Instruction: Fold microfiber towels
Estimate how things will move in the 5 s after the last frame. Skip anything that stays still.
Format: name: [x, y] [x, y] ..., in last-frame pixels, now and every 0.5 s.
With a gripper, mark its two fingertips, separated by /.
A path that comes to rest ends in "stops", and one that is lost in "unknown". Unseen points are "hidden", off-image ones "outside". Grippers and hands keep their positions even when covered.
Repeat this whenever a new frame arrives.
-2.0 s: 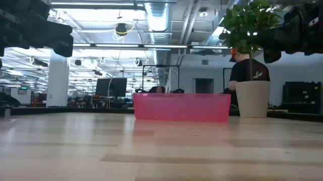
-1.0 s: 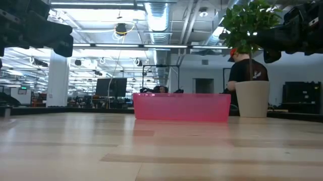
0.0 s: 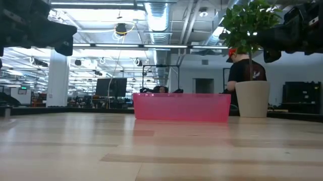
robot's left gripper: [76, 29]/[76, 29] [85, 31]/[85, 31] [88, 27]/[88, 26] [87, 21]/[83, 8] [87, 21]/[83, 7] [88, 23]/[83, 8] [89, 26]/[84, 11] stops
robot's right gripper: [257, 33]/[251, 39] [257, 23]/[251, 30] [260, 5]/[255, 13] outside/[272, 8] outside outside outside outside outside outside outside

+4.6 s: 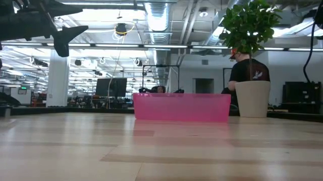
green microfiber towel: hidden hidden hidden [312, 74] [313, 118] [313, 118] [313, 118] [313, 118] [310, 119] [294, 104] [264, 102]
robot's left gripper: [89, 27]/[84, 11] [89, 27]/[84, 11] [89, 27]/[84, 11] [89, 26]/[83, 9] [91, 31]/[86, 15] [96, 32]/[91, 16] [96, 33]/[91, 17] [96, 34]/[91, 18] [96, 34]/[91, 18] [97, 38]/[93, 22] [111, 40]/[110, 25]
robot's right gripper: outside outside outside [222, 35]/[222, 35] [260, 56]/[260, 59] outside outside outside outside [245, 85]/[245, 85] [193, 72]/[194, 73]

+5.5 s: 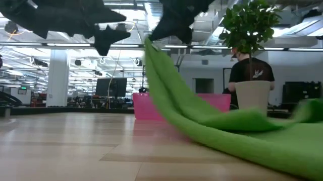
green microfiber towel: [230, 123] [217, 118] [214, 116] [210, 111] [203, 106] [191, 103] [184, 101] stops
robot's left gripper: [131, 33]/[127, 19] [145, 24]/[140, 10] [144, 30]/[139, 16] [143, 30]/[139, 19] [142, 26]/[142, 26] [140, 21]/[140, 21] [140, 22]/[140, 22] [140, 23]/[140, 23] [140, 24]/[140, 24] [141, 26]/[141, 26] [141, 27]/[141, 27]
robot's right gripper: [151, 38]/[151, 39] [144, 25]/[144, 25] [141, 21]/[141, 21] [139, 15]/[139, 15] [142, 16]/[143, 18] [192, 76]/[196, 81] [182, 94]/[190, 99] [182, 109]/[189, 112] [181, 106]/[188, 108] [184, 102]/[193, 106] [179, 109]/[189, 113]

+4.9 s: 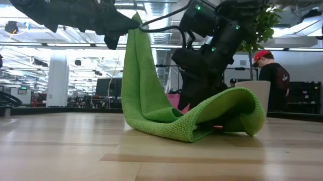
green microfiber towel: [182, 102] [182, 102] [182, 102] [180, 101] [177, 99] [176, 98] [176, 97] [177, 97] [174, 98] stops
robot's right gripper: [180, 109]/[189, 113] [179, 116]/[189, 120] [178, 114]/[188, 119] [177, 113]/[187, 118] [182, 115]/[183, 115] [181, 85]/[182, 86] [194, 82]/[195, 84] [192, 56]/[194, 57] [200, 90]/[207, 91] [187, 110]/[197, 111] [181, 113]/[189, 114]

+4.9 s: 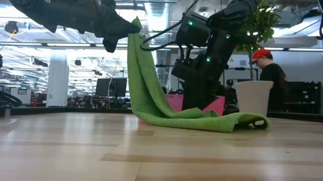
green microfiber towel: [173, 98] [173, 98] [173, 98] [173, 98] [177, 86] [180, 74] [186, 61] [186, 51] [182, 53] [180, 61] [183, 65]
robot's left gripper: [140, 31]/[140, 31] [140, 31]/[140, 31] [140, 31]/[140, 31] [140, 32]/[140, 32] [140, 29]/[140, 29] [144, 11]/[144, 11] outside outside [141, 10]/[141, 10] [129, 10]/[129, 10] outside
robot's right gripper: [183, 114]/[192, 115] [182, 113]/[188, 114] [181, 117]/[187, 118] [184, 117]/[184, 117] [186, 64]/[186, 64] [205, 25]/[205, 25] outside outside outside outside outside

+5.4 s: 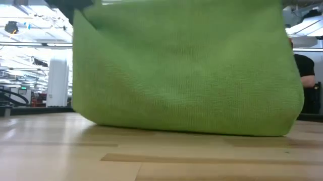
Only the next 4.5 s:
green microfiber towel: [186, 68] [184, 89] [184, 109] [182, 112] [181, 116] [181, 118] [181, 119] [181, 120] [181, 120] [187, 118]
robot's left gripper: [97, 14]/[97, 14] [123, 46]/[123, 46] [126, 78]/[126, 78] [134, 78]/[134, 78] [131, 95]/[131, 95] [137, 89]/[136, 89] [139, 68]/[136, 64] [133, 76]/[127, 70] [131, 88]/[125, 83] [130, 87]/[124, 81]
robot's right gripper: outside [266, 43]/[266, 43] [261, 80]/[261, 80] [269, 90]/[269, 90] [268, 91]/[269, 90] [262, 90]/[266, 88] [226, 82]/[229, 81] [233, 103]/[236, 104] [228, 114]/[230, 114] [230, 99]/[230, 99]

